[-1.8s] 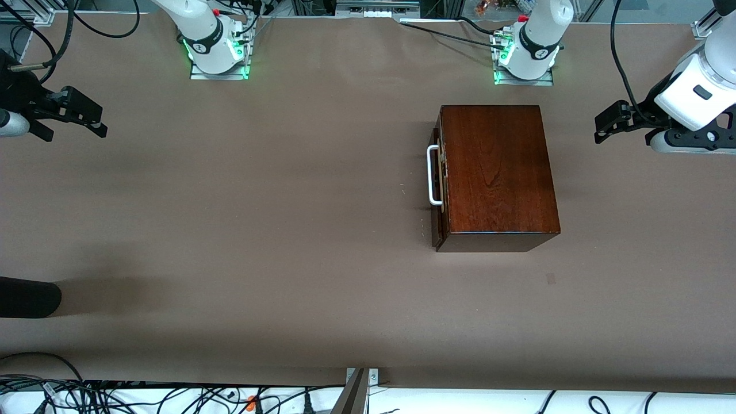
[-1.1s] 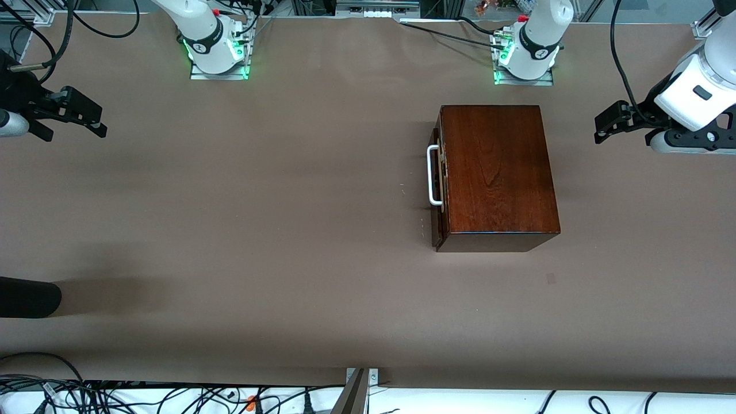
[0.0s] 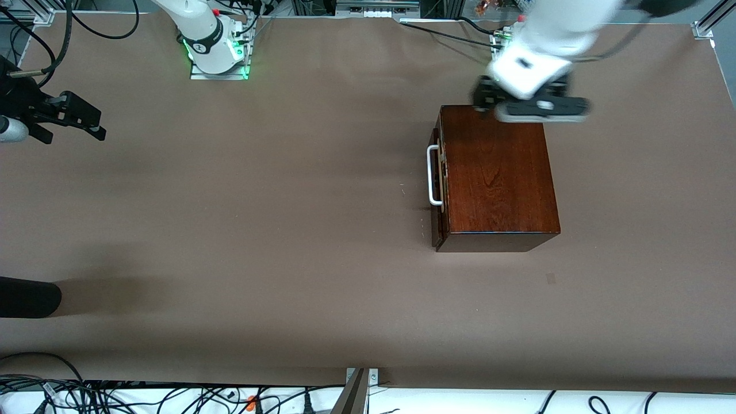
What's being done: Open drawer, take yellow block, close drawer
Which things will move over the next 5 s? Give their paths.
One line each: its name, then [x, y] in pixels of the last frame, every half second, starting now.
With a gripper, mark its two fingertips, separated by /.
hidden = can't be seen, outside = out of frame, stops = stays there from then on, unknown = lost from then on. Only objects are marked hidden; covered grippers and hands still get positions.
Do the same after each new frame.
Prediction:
wooden drawer with white handle: [488, 176] [488, 176] [488, 176] [488, 176] [488, 176] [488, 176] [487, 176] [479, 176] [470, 176] [461, 176] [454, 176]
yellow block: hidden hidden hidden hidden hidden hidden hidden hidden [440, 170] [432, 170] [425, 170]
robot's left gripper: [482, 115]/[527, 114] [400, 110]/[440, 106] [389, 142]/[425, 139] [395, 166]/[428, 162] [401, 180]/[432, 177] [405, 183]/[435, 180] [403, 184]/[433, 181] [396, 183]/[426, 181] [383, 184]/[413, 181] [375, 184]/[405, 181] [367, 184]/[397, 181]

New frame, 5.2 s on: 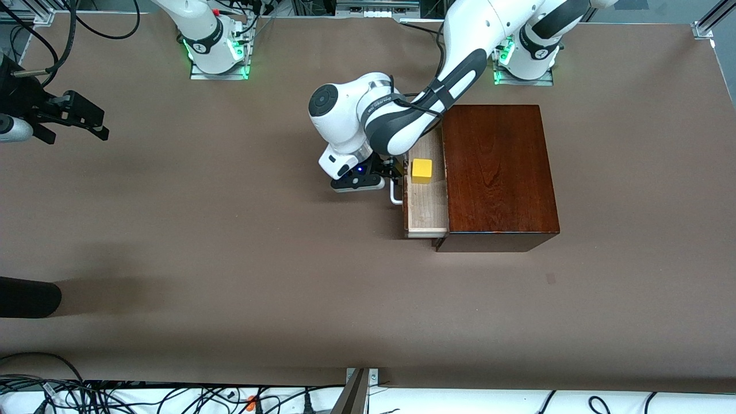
wooden drawer with white handle: [451, 176] [440, 176] stops
yellow block: [422, 170] [410, 170] stops
robot's left gripper: [364, 183]/[394, 181] [352, 181]/[382, 179] [347, 181]/[379, 179] [350, 178]/[387, 175] [468, 174]/[512, 172] [566, 180]/[610, 176] [598, 163]/[643, 165] stops
robot's right gripper: [56, 140]/[105, 137] [56, 140]/[105, 136] [56, 140]/[105, 136] [56, 140]/[104, 137] [55, 140]/[104, 137] [81, 161]/[127, 157] [134, 165]/[179, 154] [265, 142]/[298, 116] [357, 152]/[374, 122] [400, 165]/[407, 136] [406, 178]/[409, 149]

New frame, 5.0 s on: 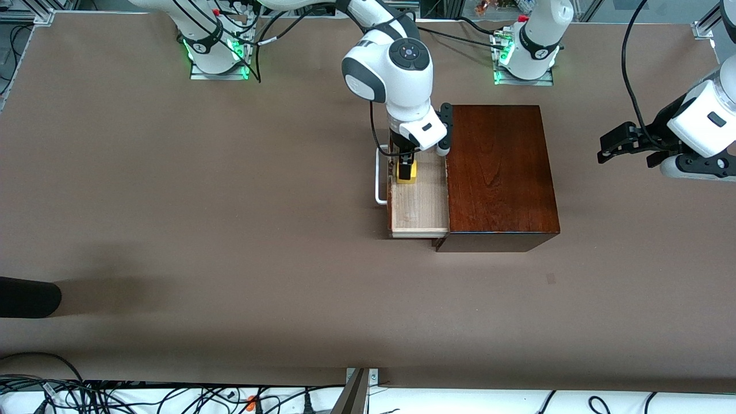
yellow block: [406, 170] [406, 170] [406, 170] [407, 171] [393, 167] [335, 162] [254, 173] [172, 185] [129, 188] [152, 191] [191, 200]
robot's left gripper: [601, 158]/[647, 162] [602, 159]/[649, 162] [602, 159]/[649, 162] [603, 159]/[651, 163] [603, 159]/[652, 163] [580, 155]/[629, 161] [487, 122]/[531, 141] [398, 113]/[428, 140] [374, 112]/[376, 144] [373, 133]/[369, 164] [377, 145]/[373, 176]
robot's right gripper: [406, 178]/[409, 150] [404, 182]/[407, 153] [403, 185]/[406, 156] [406, 184]/[407, 168] [405, 177]/[408, 159] [312, 167]/[324, 145] [179, 186]/[203, 166] [137, 201]/[162, 183] [107, 192]/[130, 179] [139, 192]/[160, 185] [181, 202]/[199, 197]

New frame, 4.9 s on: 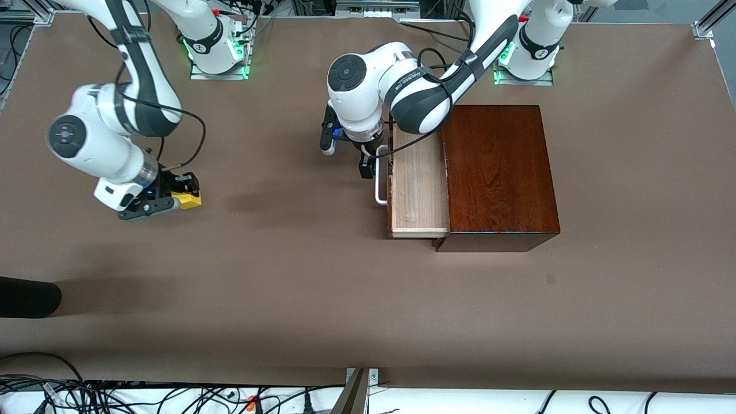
wooden drawer with white handle: [436, 176] [436, 176] [436, 176] [448, 176] [463, 176] [482, 176] stops
yellow block: [187, 198] [200, 207] stops
robot's left gripper: [376, 143]/[372, 173] [382, 150]/[378, 180] [385, 153]/[383, 183] [396, 154]/[395, 185] [410, 157]/[412, 189] [430, 159]/[435, 192] [437, 160]/[442, 193] [413, 163]/[426, 193] [413, 165]/[443, 190] [494, 159]/[541, 179] [582, 147]/[632, 156]
robot's right gripper: [176, 199]/[194, 194] [192, 209]/[209, 206] [193, 210]/[212, 207] [159, 204]/[192, 200] [107, 156]/[148, 149] [77, 133]/[123, 127] [66, 135]/[114, 130] [68, 140]/[117, 134] [71, 146]/[121, 141] stops

